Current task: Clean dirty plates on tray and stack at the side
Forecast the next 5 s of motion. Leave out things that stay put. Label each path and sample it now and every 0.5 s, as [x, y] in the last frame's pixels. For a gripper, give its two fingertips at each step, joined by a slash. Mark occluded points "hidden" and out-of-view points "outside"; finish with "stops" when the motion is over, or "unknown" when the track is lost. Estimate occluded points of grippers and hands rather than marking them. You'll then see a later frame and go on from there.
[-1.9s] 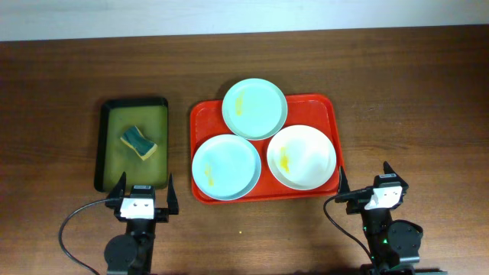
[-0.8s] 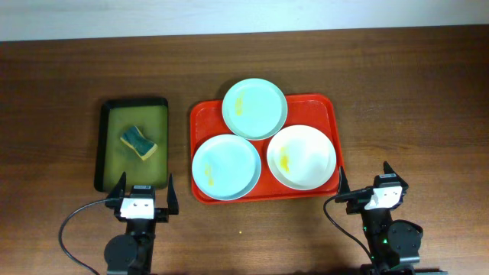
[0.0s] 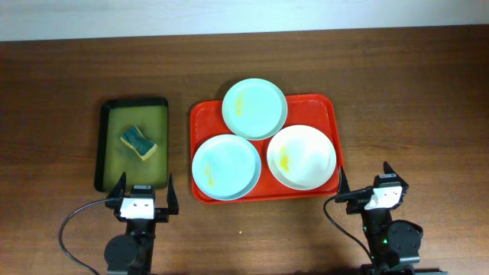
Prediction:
green and yellow sponge: [139, 143] [139, 143] [139, 143] [139, 143] [139, 143] [139, 143] [140, 144] [138, 139] [132, 126] [125, 112] [126, 112]
robot's left gripper: [127, 173]/[169, 174] [193, 180]/[223, 217] [170, 179]/[212, 221] [139, 121]/[184, 138] [132, 125]/[170, 121] [121, 143]/[153, 126] [127, 150]/[153, 134] [128, 151]/[148, 138] [135, 146]/[135, 146] [123, 103]/[123, 103] [139, 137]/[139, 137]

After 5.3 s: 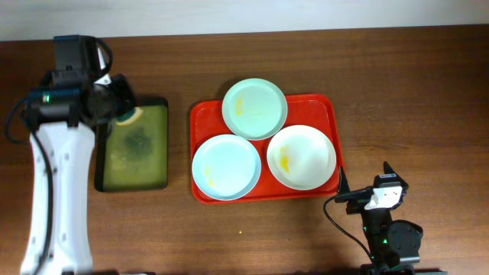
green and yellow sponge: [126, 112] [219, 154] [236, 168] stops
robot's left gripper: [126, 99]/[126, 99] [234, 156]/[234, 156] [227, 168]/[246, 169] [169, 134]/[209, 126] [142, 146]/[184, 137] [143, 144]/[185, 135] [145, 144]/[186, 135] [147, 142]/[188, 133] [147, 142]/[188, 133] [150, 143]/[189, 133] [197, 158]/[222, 158]
robot's right gripper: [342, 167]/[383, 163] [342, 167]/[383, 163] [342, 167]/[383, 163] [342, 167]/[383, 163] [333, 193]/[367, 160] [345, 157]/[386, 143] [280, 147]/[298, 148] [259, 166]/[273, 167] [255, 170]/[266, 170] [258, 171]/[265, 171] [260, 168]/[260, 168]

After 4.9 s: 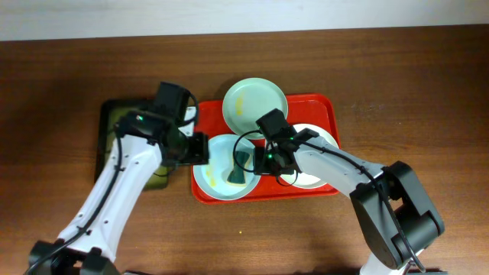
green and yellow sponge: [239, 167] [239, 167] [239, 167] [239, 167] [239, 167] [239, 167] [240, 167] hidden hidden hidden [219, 172]
robot's left gripper: [188, 157]/[211, 155] [217, 168]/[240, 170] [220, 166]/[243, 168] [231, 166]/[246, 167] [236, 167]/[250, 168] [234, 164]/[247, 165] [240, 166]/[241, 166] [215, 164]/[215, 164] [221, 157]/[221, 157] [228, 176]/[228, 176] [197, 164]/[197, 164]

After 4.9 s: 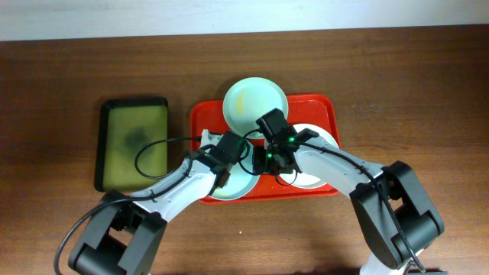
green and yellow sponge: [219, 176] [222, 154] [219, 163] [215, 150] [226, 154] [212, 159] [215, 170] [221, 178] hidden [151, 166] [143, 169]
light blue plate: [226, 167] [227, 167] [227, 167] [225, 167] [225, 168] [225, 167] [225, 168] [225, 168] [230, 161] [241, 144] [245, 128]
robot's left gripper: [200, 168]/[200, 168] [216, 149]/[216, 149] [214, 158]/[214, 158] [199, 153]/[199, 153] [229, 152]/[229, 152] [198, 159]/[198, 159] [225, 173]/[225, 173] [198, 174]/[198, 174] [192, 154]/[192, 154] [150, 155]/[150, 155] [133, 162]/[133, 162]
robot's right gripper: [259, 167]/[259, 167] [259, 167]/[259, 167] [259, 167]/[259, 167] [257, 168]/[257, 168] [259, 167]/[259, 167] [258, 167]/[258, 167] [258, 167]/[258, 167] [258, 167]/[258, 167] [261, 166]/[262, 166] [268, 123]/[269, 123] [257, 109]/[258, 109]

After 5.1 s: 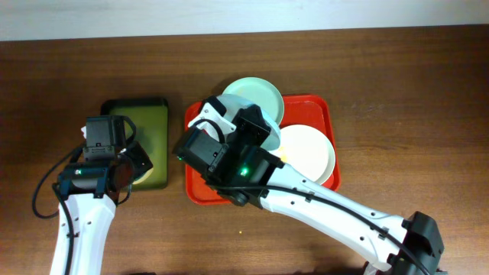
light blue plate: [246, 125] hidden hidden [264, 130] [262, 128] [305, 107] [375, 104] [370, 110] stops
pale green plate: [251, 108] [251, 108] [251, 108] [251, 108] [251, 108] [251, 108] [251, 108] [251, 108] [251, 108] [249, 108] [241, 117]
robot's right gripper: [257, 106]/[257, 106] [254, 109]/[254, 109] [268, 96]/[269, 96] [273, 103]/[273, 103] [272, 116]/[272, 116] [341, 99]/[342, 99] [405, 124]/[405, 124] [396, 107]/[404, 114] [286, 100]/[306, 100] [278, 109]/[290, 108] [272, 113]/[272, 113]

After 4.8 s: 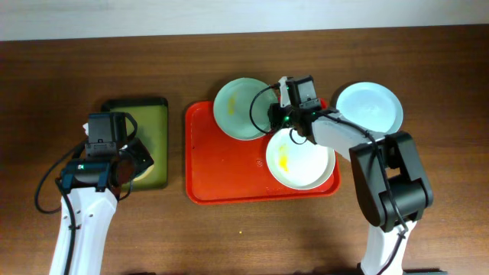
green and yellow sponge: [141, 167] [142, 166] [171, 153] [207, 159] [220, 162] [222, 162] [222, 157] [221, 153] hidden hidden hidden
pale green plate: [246, 108] [233, 129] [225, 162] [226, 164] [224, 162] [222, 162] [222, 160] [221, 159] [221, 158] [224, 158] [228, 158]
robot's left gripper: [133, 159]/[133, 159] [134, 158]/[134, 158] [170, 148]/[170, 148] [209, 155]/[209, 155] [222, 158]/[222, 158] [213, 162]/[213, 162] [200, 158]/[200, 158] [217, 150]/[217, 150] [190, 148]/[190, 148] [213, 153]/[213, 153] [195, 160]/[195, 160]
robot's right gripper: [269, 113]/[276, 112] [262, 120]/[262, 120] [251, 151]/[251, 151] [259, 152]/[259, 152] [253, 153]/[253, 153] stops

